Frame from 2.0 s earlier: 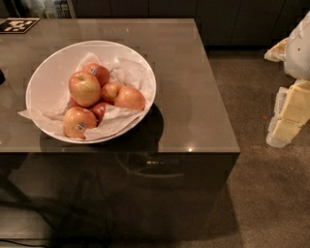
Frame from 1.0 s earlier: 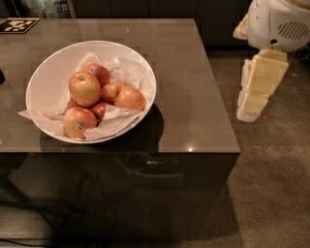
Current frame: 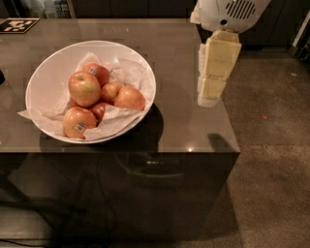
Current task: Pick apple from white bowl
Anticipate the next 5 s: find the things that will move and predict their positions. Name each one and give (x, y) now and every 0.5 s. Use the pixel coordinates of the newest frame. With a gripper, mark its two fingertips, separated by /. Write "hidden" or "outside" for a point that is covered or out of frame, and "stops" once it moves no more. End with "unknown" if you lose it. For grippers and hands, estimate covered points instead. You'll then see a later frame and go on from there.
robot gripper: (207, 104)/(192, 20) (176, 102)/(158, 23) (162, 102)/(142, 25) (151, 101)/(131, 28) (130, 101)/(112, 34) (124, 104)/(109, 40) (118, 107)/(108, 46) (105, 110)/(99, 52) (95, 112)/(92, 56) (94, 115)/(93, 59) (95, 116)/(95, 62)

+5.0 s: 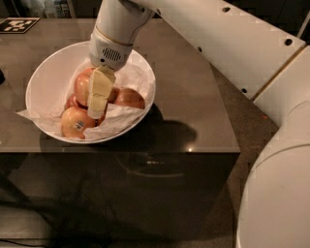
robot gripper: (95, 116)/(95, 62) (96, 125)/(98, 68) (97, 128)/(99, 70) (89, 124)/(94, 66) (83, 120)/(88, 62) (85, 119)/(91, 62) (88, 120)/(94, 63) (89, 119)/(96, 63) (89, 118)/(96, 64) (89, 116)/(96, 67) (89, 112)/(94, 73)

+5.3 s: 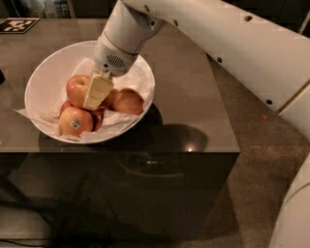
robot gripper: (90, 109)/(93, 77) (89, 109)/(93, 77) (88, 107)/(91, 77) (87, 101)/(90, 78) (90, 92)/(90, 78) (88, 92)/(89, 78) (88, 93)/(89, 78) (87, 101)/(89, 74) (83, 105)/(88, 68) (78, 107)/(85, 61) (73, 108)/(82, 54)

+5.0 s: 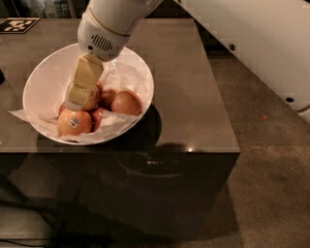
robot gripper: (73, 108)/(82, 54) (71, 111)/(83, 58) (70, 111)/(82, 59) (70, 112)/(83, 59) (70, 112)/(83, 61) (73, 105)/(80, 71) (75, 103)/(80, 75) (76, 103)/(80, 75) (76, 102)/(80, 75) (77, 108)/(82, 76) (78, 111)/(85, 74)

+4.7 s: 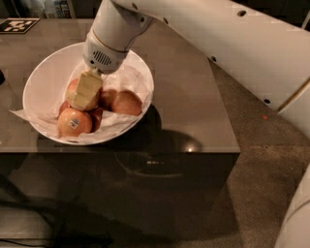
robot gripper: (78, 109)/(83, 77) (78, 112)/(86, 73) (80, 111)/(85, 77) (80, 111)/(85, 77) (79, 108)/(84, 77) (81, 98)/(85, 74) (86, 86)/(87, 76) (86, 86)/(87, 76) (86, 86)/(87, 76) (85, 91)/(88, 72) (78, 106)/(90, 60)

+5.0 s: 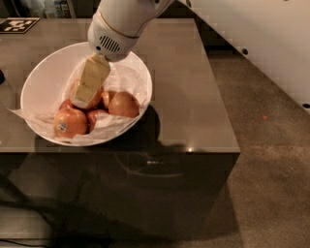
red apple with sticker: (70, 124) (70, 124) (70, 124) (70, 124) (70, 124) (70, 124) (71, 124) (71, 124) (72, 125) (75, 127) (76, 127)
robot gripper: (78, 106)/(90, 60) (76, 106)/(86, 55) (68, 112)/(80, 58) (57, 120)/(72, 67) (55, 122)/(68, 74) (56, 120)/(67, 79) (55, 119)/(67, 80) (55, 117)/(66, 80) (60, 112)/(69, 84) (65, 107)/(71, 88) (65, 108)/(71, 90)

